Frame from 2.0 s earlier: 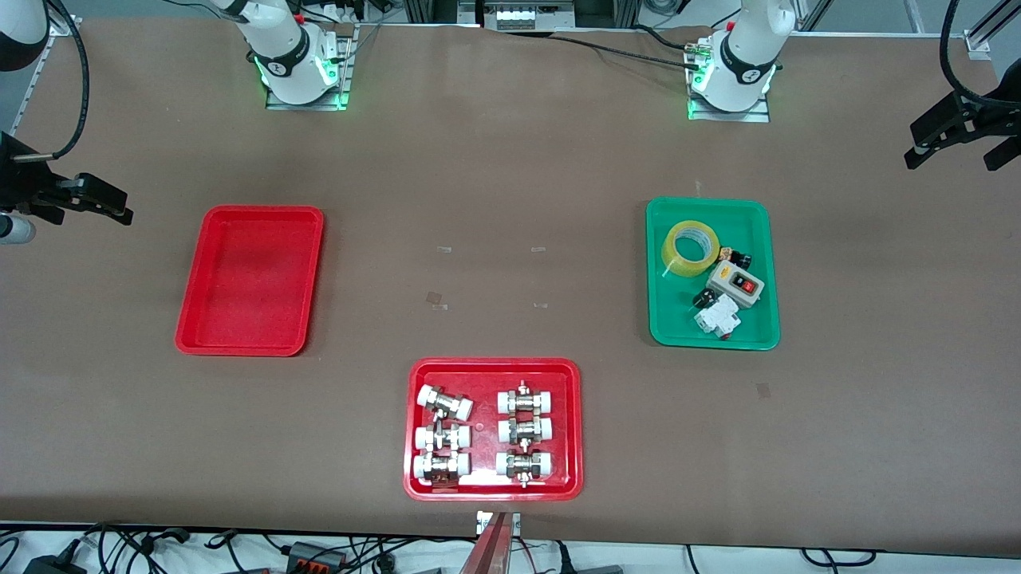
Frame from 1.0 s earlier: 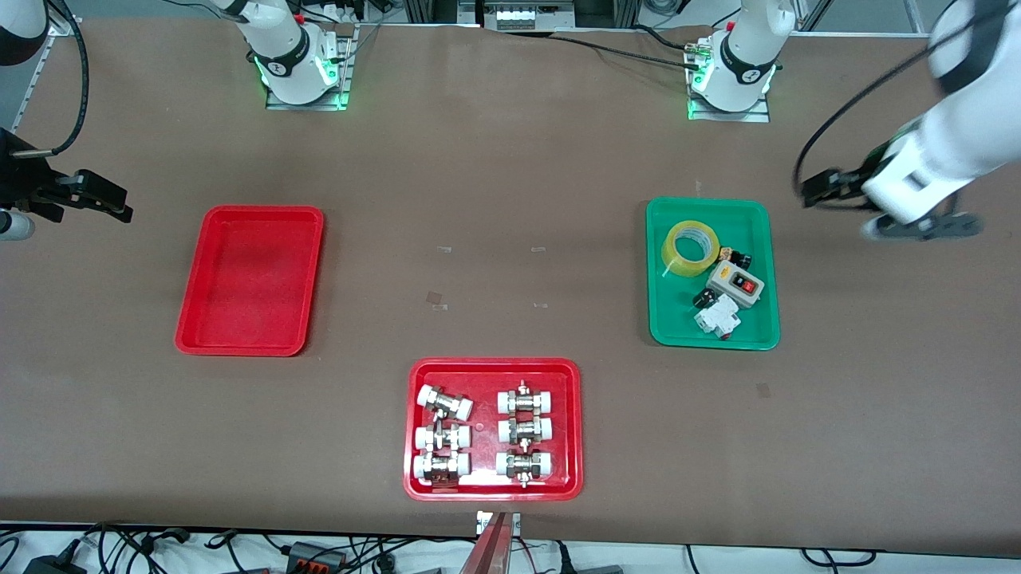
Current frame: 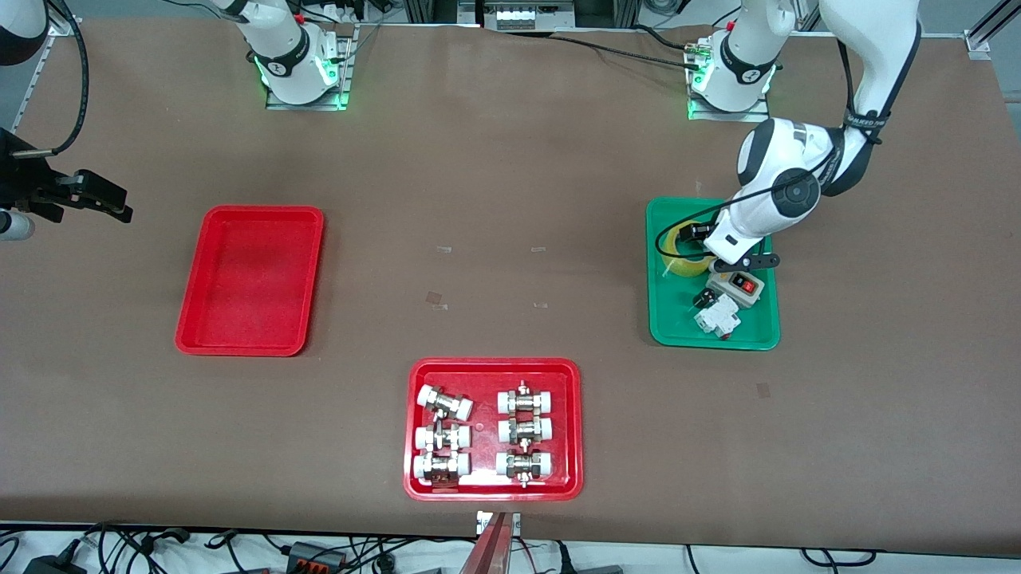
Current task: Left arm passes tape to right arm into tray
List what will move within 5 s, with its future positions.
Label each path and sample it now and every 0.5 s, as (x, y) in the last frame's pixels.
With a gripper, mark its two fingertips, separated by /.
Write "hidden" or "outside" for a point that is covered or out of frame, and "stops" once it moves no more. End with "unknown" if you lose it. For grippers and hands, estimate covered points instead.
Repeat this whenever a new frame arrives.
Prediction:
yellow tape roll: (691, 247) (669, 241) (646, 234) (624, 228) (499, 224) (425, 233) (421, 238) stops
robot's left gripper: (688, 238)/(726, 234) (696, 238)/(713, 236) (708, 235)/(718, 233) (646, 224)/(657, 223) (519, 213)/(530, 210) (438, 226)/(448, 224) (439, 230)/(449, 228) stops
robot's right gripper: (63, 216)/(126, 217) (63, 216)/(126, 217) (63, 216)/(126, 217) (67, 218)/(130, 219) (118, 239)/(176, 235) (182, 249)/(231, 237) (290, 245)/(323, 221) (358, 234)/(385, 201) (384, 252)/(413, 221) (394, 252)/(420, 222) (395, 257)/(420, 229)

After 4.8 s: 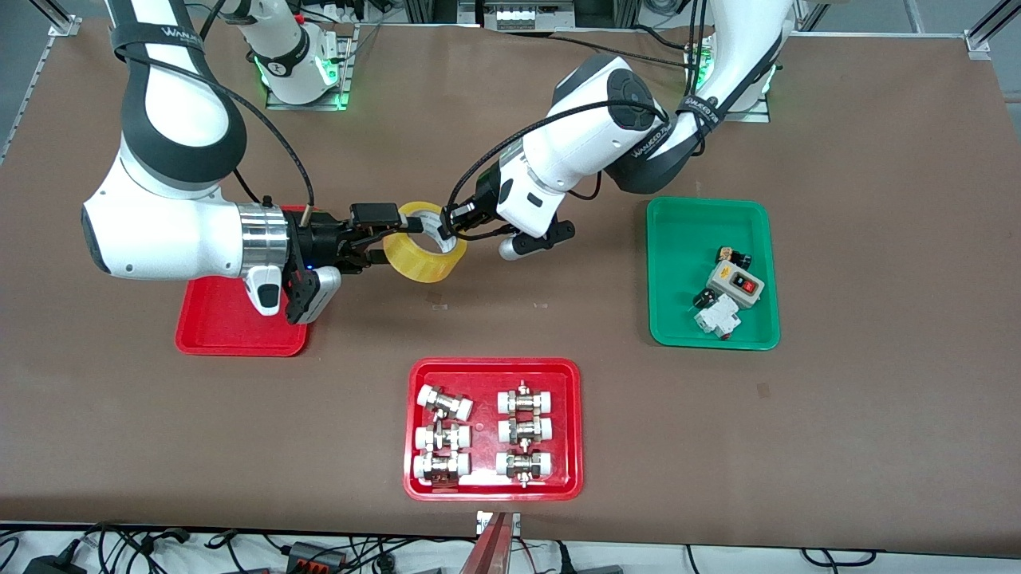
yellow tape roll: (424, 242) (424, 241) (423, 242) (414, 250) (370, 275) (312, 277) (253, 279) stops
robot's left gripper: (442, 234)/(452, 231) (442, 234)/(452, 231) (439, 234)/(454, 230) (434, 235)/(475, 223) (518, 240)/(562, 226) (635, 253)/(683, 236) (737, 249)/(792, 238) (867, 230)/(931, 229) (920, 211)/(994, 210) (937, 200)/(1013, 195) (934, 190)/(1009, 184)
robot's right gripper: (395, 255)/(420, 226) (405, 252)/(421, 234) (406, 252)/(420, 235) (398, 257)/(412, 241) (352, 285)/(365, 273) (290, 297)/(301, 293) (239, 280)/(244, 278) (231, 269)/(233, 265) (238, 272)/(239, 266) stops

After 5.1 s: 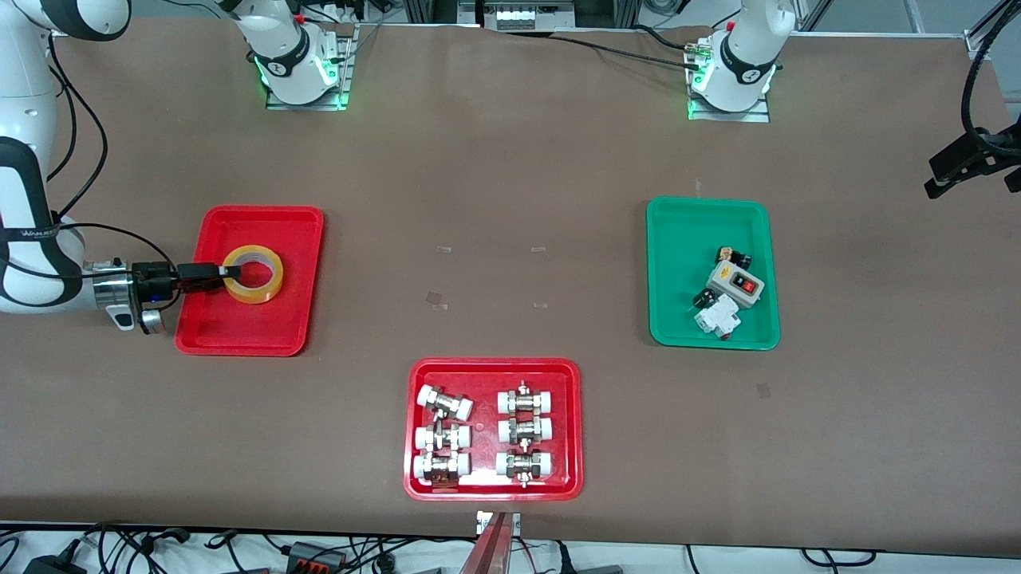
robot's left gripper: (933, 191)/(1008, 185) (936, 188)/(1012, 182) (935, 188)/(1011, 182) (935, 189)/(1010, 183) (923, 187)/(994, 183) stops
robot's right gripper: (238, 279)/(241, 271) (227, 294)/(236, 283) (201, 311)/(217, 294) (172, 323)/(200, 307) (166, 331)/(211, 325) (103, 294)/(160, 293) (22, 293)/(91, 296) (27, 255)/(97, 258) (64, 231)/(128, 234) (76, 226)/(136, 229) (77, 225)/(137, 226)

